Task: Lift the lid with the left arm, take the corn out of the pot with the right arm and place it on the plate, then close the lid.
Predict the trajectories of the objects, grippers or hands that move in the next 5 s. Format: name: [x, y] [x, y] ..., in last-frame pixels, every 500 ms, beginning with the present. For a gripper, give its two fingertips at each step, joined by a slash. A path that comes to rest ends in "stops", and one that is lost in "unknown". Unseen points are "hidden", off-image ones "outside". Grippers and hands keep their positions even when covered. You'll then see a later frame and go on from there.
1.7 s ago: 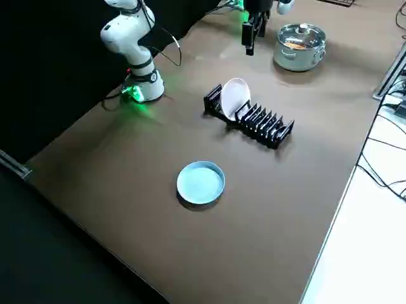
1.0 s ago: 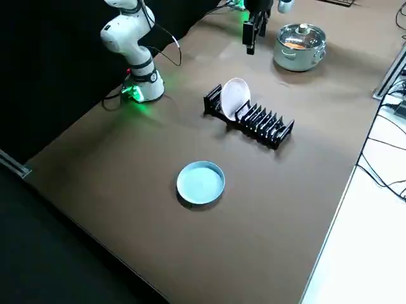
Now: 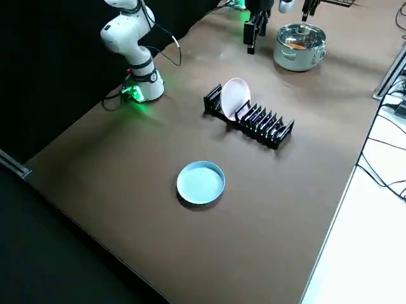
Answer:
glass pot lid: [302, 35] [302, 36] [301, 36] [304, 32] [314, 21] [323, 10] hidden hidden hidden hidden [351, 1]
left gripper: [251, 53]/[262, 35] [253, 52]/[264, 34] [255, 50]/[265, 33] [260, 48]/[269, 31] [269, 43]/[278, 26] [278, 39]/[287, 21] [281, 30]/[290, 14] [279, 16]/[289, 5] [281, 13]/[291, 4] [288, 26]/[298, 16] [294, 39]/[305, 27]
right gripper: [304, 21]/[311, 15] [302, 26]/[309, 19] [300, 30]/[307, 24] [298, 34]/[306, 27] outside outside outside outside outside outside outside

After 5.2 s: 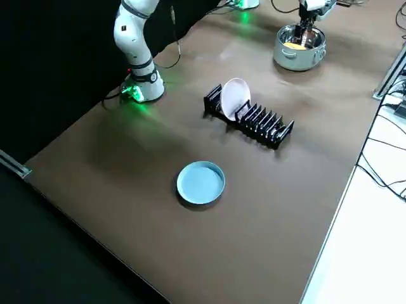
glass pot lid: [351, 1] [351, 1] [351, 1] [350, 1] [350, 1] [348, 1] [344, 1] [335, 8] [321, 19] [307, 30] [302, 35]
orange corn cob: [294, 48] [294, 48] [294, 48] [295, 48] [296, 48] [299, 41] [302, 29] [292, 48] [272, 86] [252, 124] [224, 152]
left gripper: [297, 44]/[308, 31] [294, 44]/[304, 32] [291, 47]/[301, 37] [289, 54]/[299, 44] [292, 53]/[298, 46] [295, 45]/[299, 39] [296, 33]/[302, 27] [285, 52]/[291, 45] [264, 91]/[271, 84] [244, 131]/[251, 122] [217, 161]/[222, 152]

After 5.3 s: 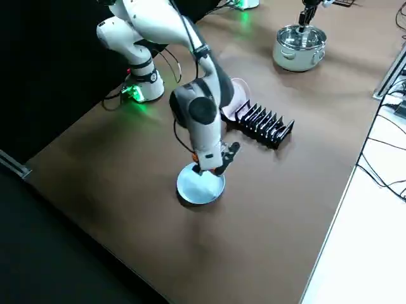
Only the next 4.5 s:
orange corn cob: [206, 164] [202, 174] [201, 179] stops
left gripper: [200, 174]/[205, 165] [198, 181]/[202, 173] [197, 184]/[201, 176] [197, 184]/[203, 172] [196, 182]/[205, 165] [219, 144]/[230, 125] [243, 95]/[254, 77] [246, 67]/[258, 50] [249, 39]/[261, 22] [247, 37]/[259, 20]

